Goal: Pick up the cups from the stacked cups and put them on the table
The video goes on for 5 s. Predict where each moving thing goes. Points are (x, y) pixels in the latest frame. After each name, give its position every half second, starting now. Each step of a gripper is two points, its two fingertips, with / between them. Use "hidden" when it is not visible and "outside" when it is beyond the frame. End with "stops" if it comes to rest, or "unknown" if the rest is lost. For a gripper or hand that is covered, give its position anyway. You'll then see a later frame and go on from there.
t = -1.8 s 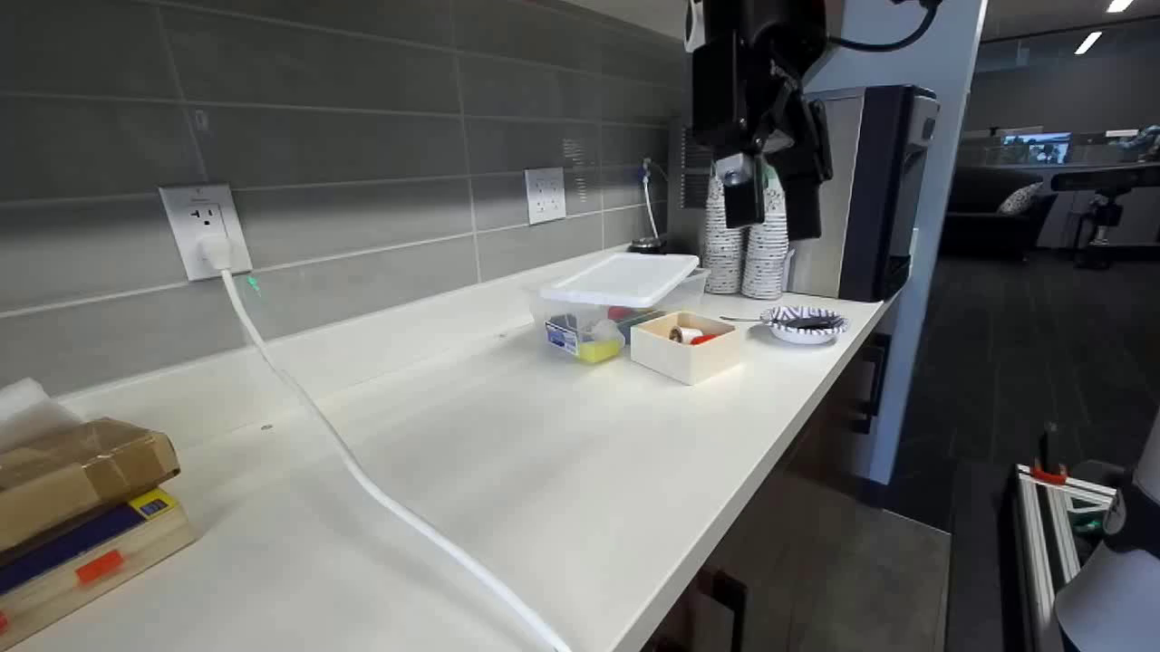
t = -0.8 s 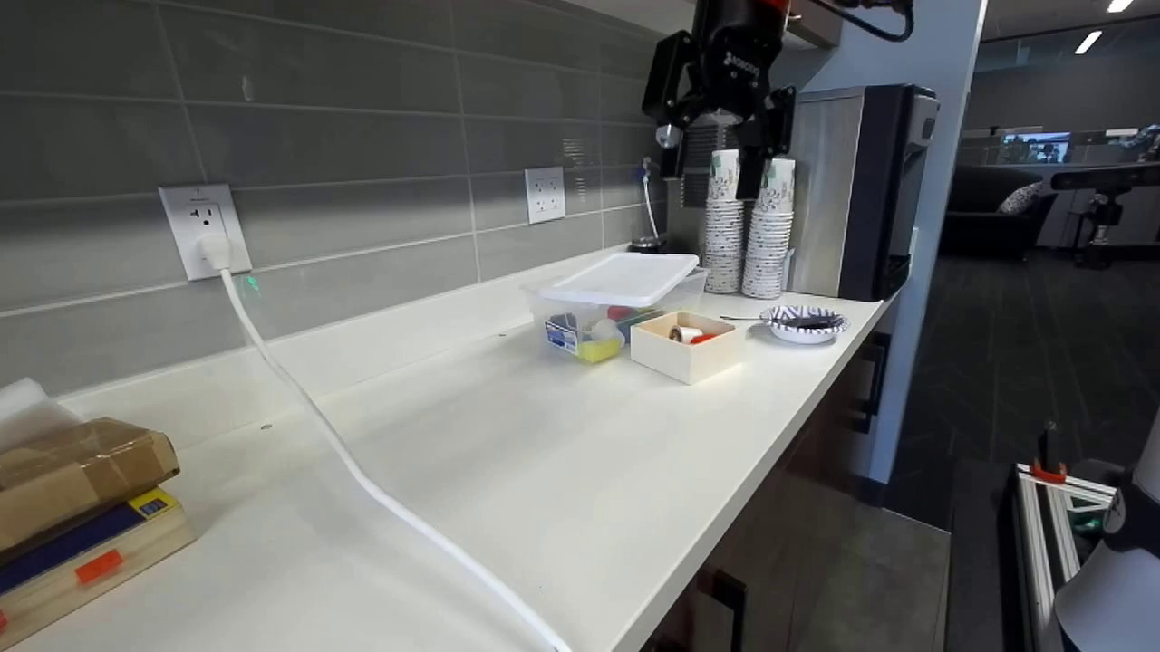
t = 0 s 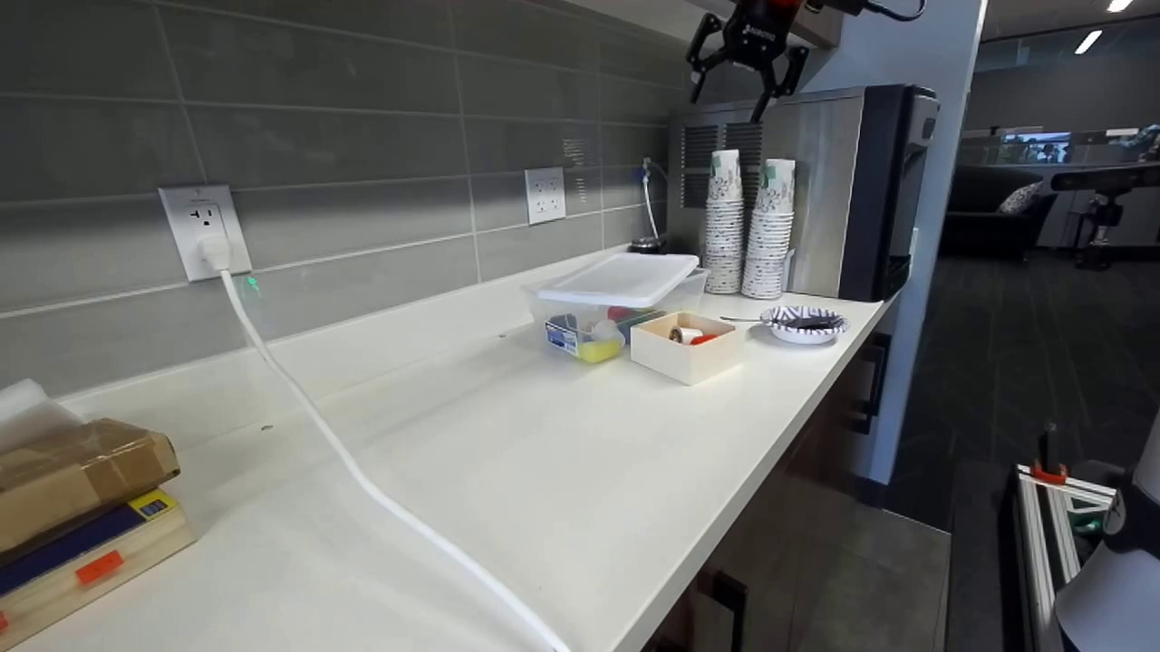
gripper: (751, 123)/(695, 106) (784, 107)/(732, 96) (798, 131)/(750, 125) (801, 149)/(759, 141) (831, 163)/(791, 154) (818, 172)/(782, 158) (804, 171)/(770, 154) (772, 140)/(754, 130) (792, 141)/(760, 126) (798, 144)/(761, 131) (797, 152)/(761, 141)

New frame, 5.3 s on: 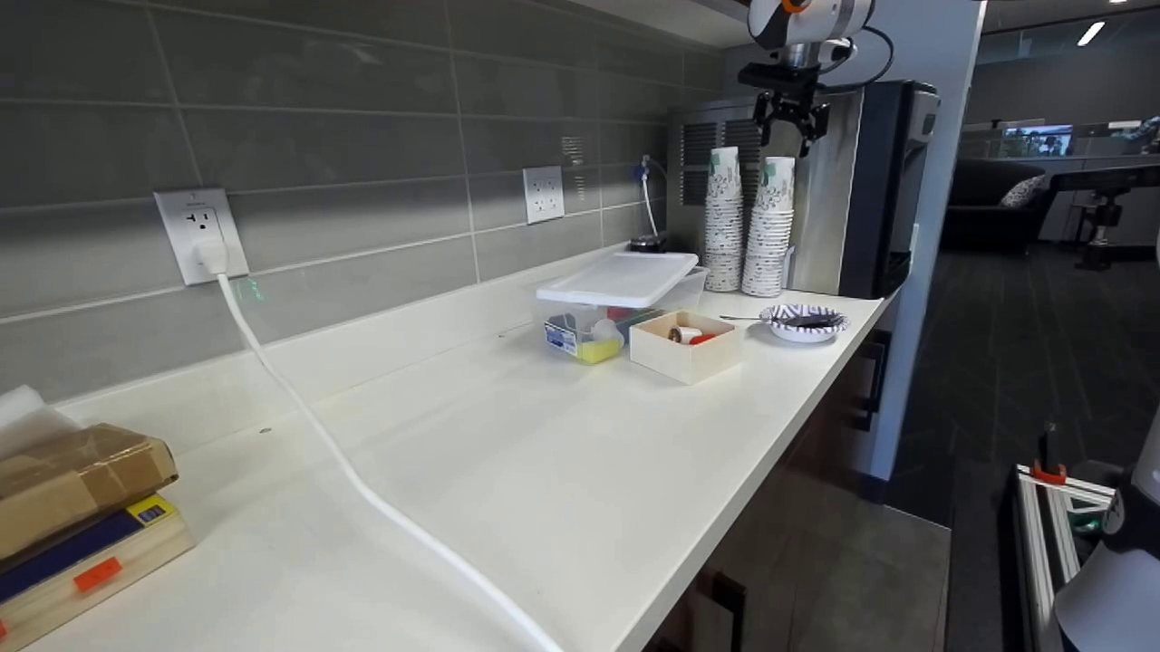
short stack of patterned paper cups: (776, 194) (776, 194) (776, 194) (779, 192) (780, 175) (781, 157) (767, 168) (752, 181) (739, 196) (733, 230) (728, 264)
gripper: (804, 155)/(768, 145) (792, 162)/(757, 150) (793, 171)/(758, 158) (801, 176)/(768, 164) (798, 176)/(773, 167) (799, 143)/(774, 133) (800, 98)/(770, 89) (780, 105)/(749, 95) (756, 186)/(727, 175) (742, 243)/(715, 233) (749, 260)/(711, 245)

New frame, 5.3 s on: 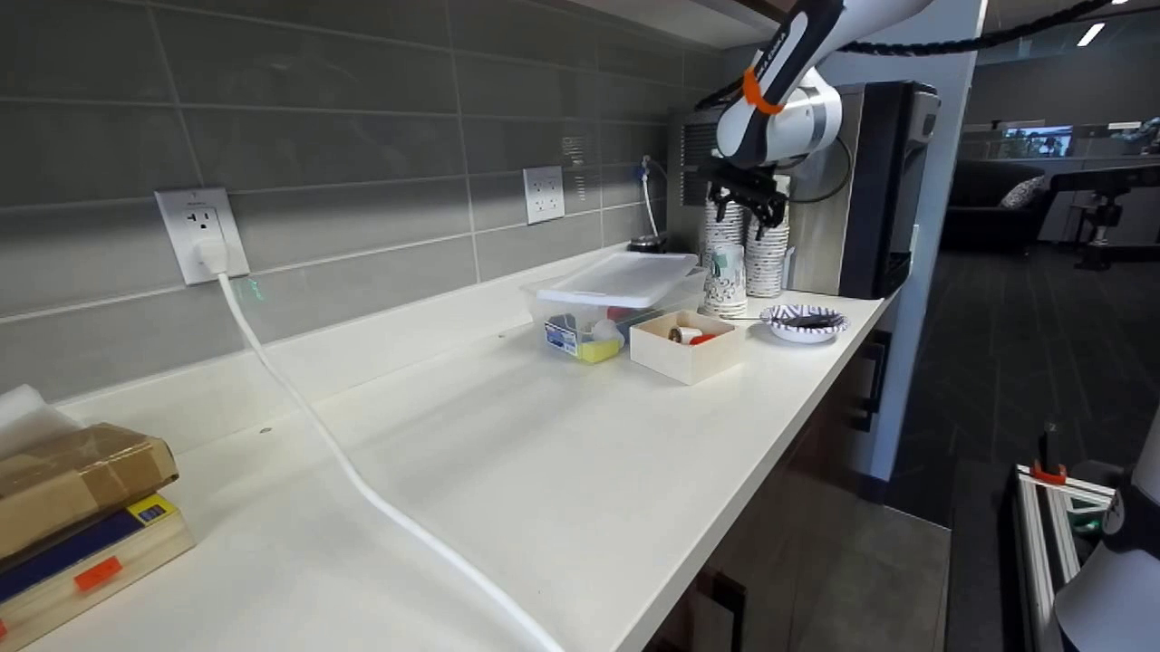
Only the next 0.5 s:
gripper: (758, 237)/(721, 221) (779, 203)/(737, 185)

